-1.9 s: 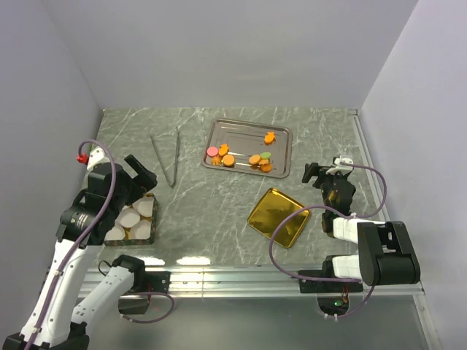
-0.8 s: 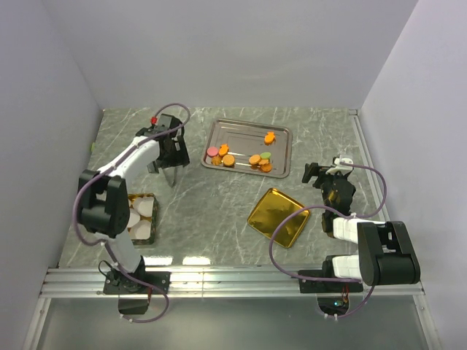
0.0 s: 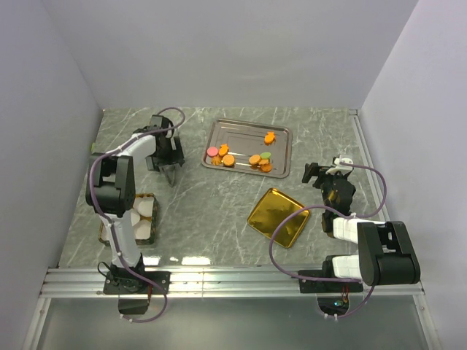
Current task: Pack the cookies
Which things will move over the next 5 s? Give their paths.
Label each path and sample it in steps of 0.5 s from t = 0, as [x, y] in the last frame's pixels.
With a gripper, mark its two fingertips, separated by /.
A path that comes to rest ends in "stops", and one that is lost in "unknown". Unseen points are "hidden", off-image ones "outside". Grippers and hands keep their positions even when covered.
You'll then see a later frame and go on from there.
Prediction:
metal tongs: [168, 155] [169, 153] [173, 137] [179, 143] [209, 159] [217, 167] [219, 165] [221, 165] [221, 161] [188, 165] [152, 192]
round orange cookie: [228, 160] [228, 160] [228, 160] [228, 160] [228, 160] [228, 160] [228, 158] [227, 155] [226, 151] [194, 156] [153, 181]
robot's left gripper: [160, 170]/[180, 166] [164, 166]/[176, 164] [171, 152]/[184, 148] [175, 155]/[189, 152] [198, 164]/[213, 164] [204, 176]/[219, 176] [210, 168]/[224, 169] [212, 170]/[224, 171] [213, 172]/[221, 172] [185, 167]/[194, 166] [145, 208]/[154, 202]
robot's right gripper: [308, 163]/[331, 165] [308, 163]/[331, 165] [307, 163]/[330, 165] [301, 143]/[325, 143] [309, 146]/[329, 160] [308, 165]/[329, 178] [306, 168]/[328, 180] [305, 169]/[328, 180] [304, 169]/[327, 180] [295, 158]/[318, 168] [279, 160]/[300, 168]

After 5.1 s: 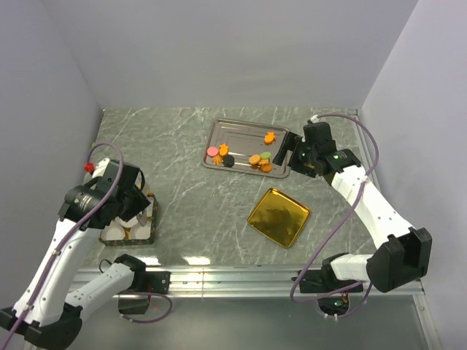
metal tongs: [144, 201] [144, 210] [145, 207] [151, 171] [194, 146] [211, 150] [226, 155] [223, 169] stops
round orange cookie: [142, 189] hidden [146, 206] [146, 206] [146, 206] hidden hidden hidden hidden hidden hidden
robot's left gripper: [139, 209]/[147, 203] [138, 220]/[148, 212] [140, 218]/[153, 208] [147, 181]/[160, 173] [204, 160]/[217, 156] [220, 162]/[233, 160] [219, 170]/[231, 168] [215, 176]/[227, 175] [219, 178]/[231, 177] stops
robot's right gripper: [274, 161]/[295, 169] [268, 163]/[290, 170] [268, 163]/[290, 170] [270, 162]/[292, 169] [276, 170]/[299, 177] [283, 177]/[307, 185] [287, 179]/[311, 188] stops

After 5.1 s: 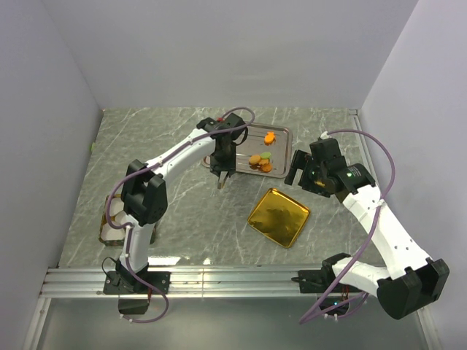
metal tongs: [226, 168] [196, 163] [141, 175] [118, 193] [115, 199] [116, 195] [122, 175] [166, 143] [214, 142] [219, 147] [216, 154]
robot's left gripper: [220, 176]/[229, 176] [200, 156]/[209, 154] [140, 185]/[149, 180] [120, 207]/[128, 200] [117, 217]/[127, 208] [114, 214]/[129, 201] [121, 187]/[132, 179] [173, 157]/[184, 153] [208, 151]/[219, 149] [211, 154]/[222, 153] [209, 162]/[220, 162]
robot's right gripper: [286, 181]/[311, 189] [282, 176]/[306, 184] [267, 166]/[290, 174] [256, 171]/[278, 177] [255, 171]/[278, 178] [255, 172]/[278, 178] [257, 172]/[280, 178] [265, 171]/[288, 178] [280, 179]/[304, 187] [288, 182]/[313, 191] [287, 182]/[312, 192]

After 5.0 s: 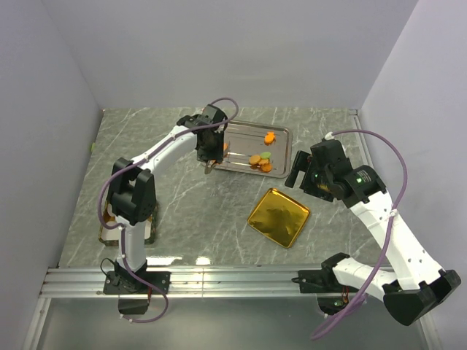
metal tongs: [216, 155] [218, 153] [218, 149] [184, 140] [151, 164] [138, 206] [136, 215] [141, 217] [144, 217] [145, 221] [139, 219]
orange fish-shaped cookie: [223, 149] [225, 148] hidden [163, 124] [153, 150] [137, 190] [134, 201] [139, 205] hidden hidden hidden
robot's left gripper: [210, 163]/[220, 163] [212, 161]/[222, 161] [212, 158]/[220, 159] [188, 142]/[196, 140] [138, 185]/[147, 181] [136, 217]/[143, 212] [134, 231]/[142, 222] [139, 228]/[146, 223] [141, 227]/[150, 222] [142, 232]/[152, 226] [138, 229]/[147, 223]
robot's right gripper: [287, 183]/[312, 192] [288, 183]/[313, 191] [287, 182]/[312, 191] [274, 172]/[300, 179] [252, 168]/[275, 172] [233, 179]/[257, 181] [235, 184]/[258, 185] stops

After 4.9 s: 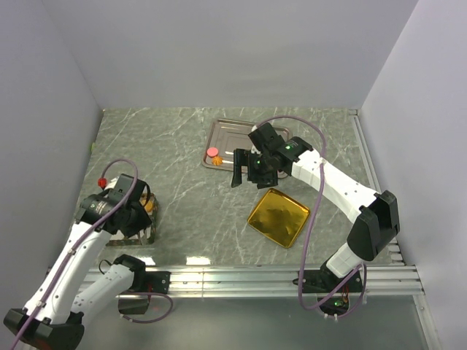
metal tongs: [142, 221] [126, 210] [119, 187] [118, 178] [117, 174] [119, 172] [122, 176] [131, 178] [147, 175] [172, 166] [197, 147]
round orange cookie: [146, 206] [146, 206] [146, 206] [146, 206] [146, 206] [146, 206] [163, 198] [197, 191] [231, 189] [238, 188] [238, 188]
round black cookie: hidden hidden hidden [120, 208] [120, 208] [120, 208] [137, 201] [172, 194] [207, 192] [213, 192] [213, 192]
orange fish-shaped cookie: hidden [136, 220] [136, 220] [136, 220] [136, 220] [136, 220] [155, 212] [191, 204] [226, 203] [232, 202] [232, 202]
square tin with paper cups: [129, 219] [129, 219] [129, 219] [129, 219] [129, 219] [130, 219] [149, 211] [185, 204] [221, 202] [227, 201] [227, 201]
robot's left gripper: [139, 230]/[148, 225] [125, 222]/[134, 215] [116, 189]/[127, 181] [117, 184]/[128, 176] [115, 180]/[126, 173] [117, 183]/[129, 176] [118, 188]/[130, 181] [124, 187]/[134, 181] [145, 184]/[153, 180] [173, 174]/[181, 171] [196, 154]/[204, 152]
robot's right gripper: [233, 186]/[257, 187] [234, 188]/[258, 188] [192, 188]/[213, 185] [148, 205]/[169, 203] [144, 211]/[164, 211] [146, 222]/[160, 220] [170, 211]/[175, 211] [209, 200]/[212, 200] [250, 198]/[252, 198] [254, 190]/[270, 190] [285, 191]/[308, 196]

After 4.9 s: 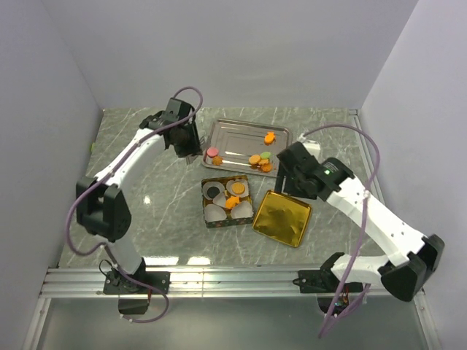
metal tongs: [195, 146] [209, 151] [207, 152] [207, 154] [208, 155] [209, 154] [210, 154] [211, 149] [208, 148] [217, 175] [225, 205]
round pink cookie: [212, 152] [212, 152] [212, 152] [212, 152] [212, 152] hidden hidden hidden [214, 139] [231, 162] [242, 194]
robot's left gripper: [194, 156]/[201, 153] [203, 159]/[213, 158] [200, 159]/[210, 158] [199, 163]/[209, 162] [202, 164]/[212, 163] [202, 164]/[213, 162] [203, 163]/[213, 162] [206, 157]/[214, 155] [202, 155]/[210, 154] [207, 182]/[216, 183] [214, 212]/[222, 215]
robot's right gripper: [280, 188]/[302, 192] [294, 195]/[318, 201] [291, 194]/[314, 200] [289, 195]/[312, 200] [290, 195]/[314, 200] [290, 195]/[314, 200] [290, 195]/[314, 200] [290, 195]/[314, 200] [292, 185]/[316, 190] [296, 173]/[320, 179] [297, 176]/[321, 181]

